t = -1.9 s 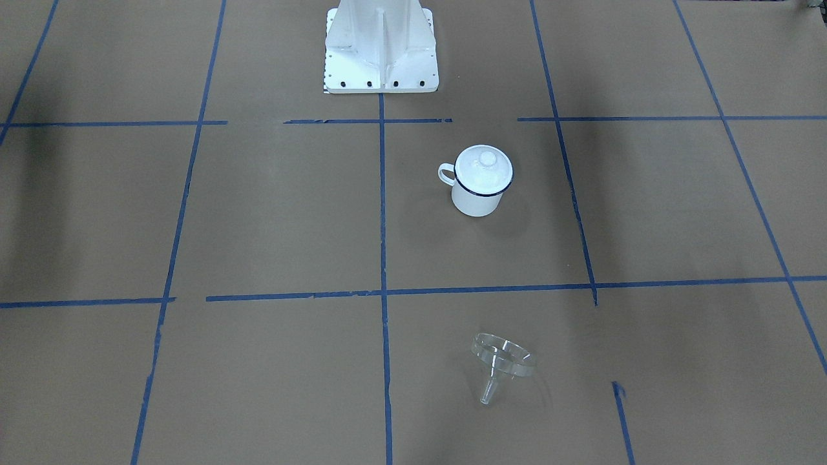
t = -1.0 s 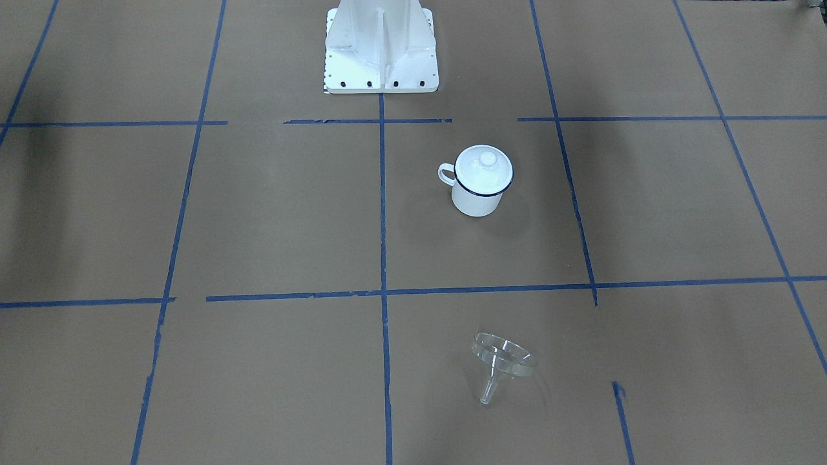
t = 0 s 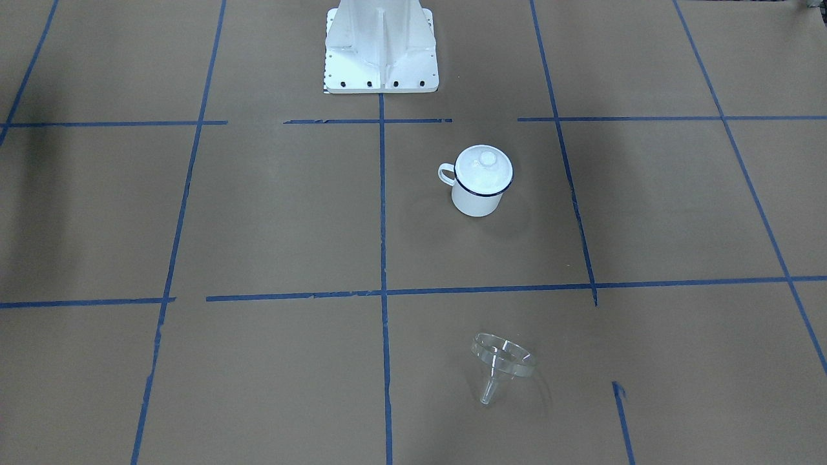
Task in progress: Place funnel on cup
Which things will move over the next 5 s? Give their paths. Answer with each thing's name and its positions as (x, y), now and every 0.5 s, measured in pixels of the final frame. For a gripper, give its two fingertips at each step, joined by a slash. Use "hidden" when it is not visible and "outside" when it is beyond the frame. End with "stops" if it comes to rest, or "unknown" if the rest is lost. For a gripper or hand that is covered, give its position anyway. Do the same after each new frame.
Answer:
white round lid with knob: (483, 168) (483, 168) (483, 168) (483, 168) (483, 168) (485, 167) (506, 158) (527, 149) (543, 155) (558, 168) (559, 173)
robot's left gripper: outside (765, 223)/(713, 213) (598, 188)/(554, 186) (525, 165)/(481, 168) (512, 160)/(472, 163) (500, 162)/(477, 163) (491, 157)/(474, 158) (516, 145)/(498, 145) (581, 138)/(564, 136) (580, 158)/(564, 157) (566, 164)/(551, 164)

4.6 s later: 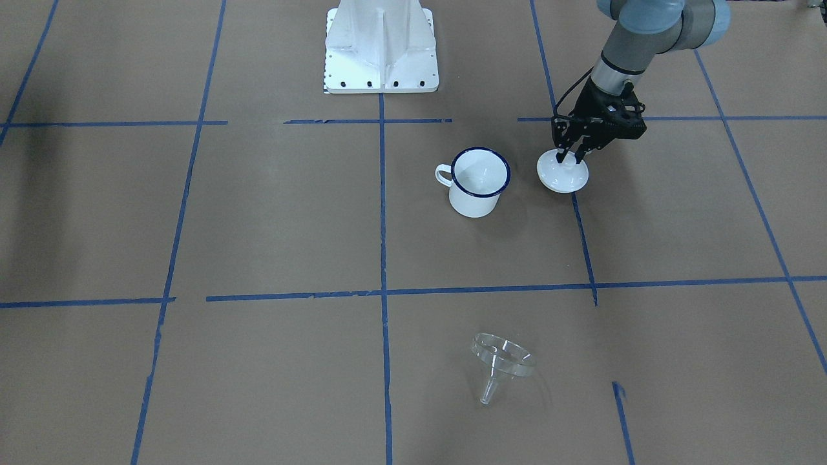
clear funnel: (500, 362) (500, 362) (500, 362) (500, 362) (500, 362) (500, 362) (501, 364) (502, 372) (503, 369) (496, 271) (494, 206)
robot's left gripper: (573, 162)/(558, 161) (565, 164)/(550, 164) (574, 161)/(542, 159) (586, 165)/(547, 163) (549, 231)/(525, 245) (521, 315)/(513, 337) (512, 351)/(506, 375) (512, 374)/(510, 381) (508, 378)/(508, 379) (479, 286)/(478, 287) (490, 179)/(488, 179)

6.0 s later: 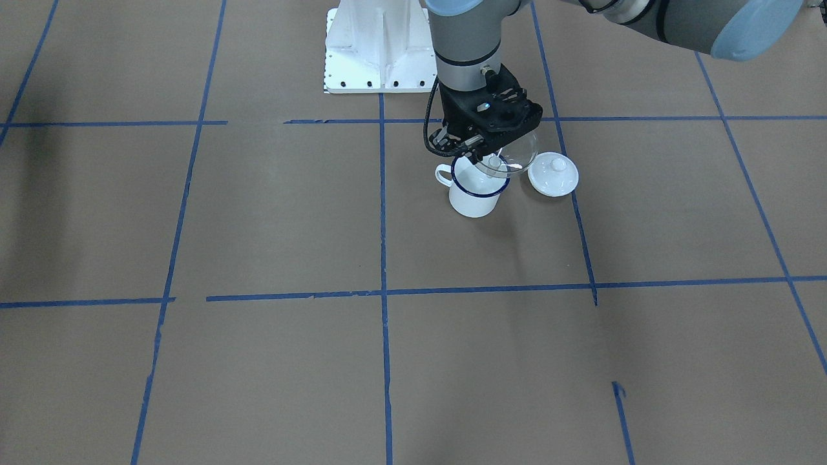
clear funnel: (503, 151) (488, 162) (489, 168) (488, 171) (482, 168) stops
robot's left gripper: (471, 160)/(470, 161) (460, 171)/(458, 172) (468, 181)/(466, 182) (460, 179)/(458, 179) (457, 177)/(456, 177) (467, 171)/(447, 179) (518, 146)/(470, 154) (654, 155)/(602, 147) outside/(799, 132) outside outside

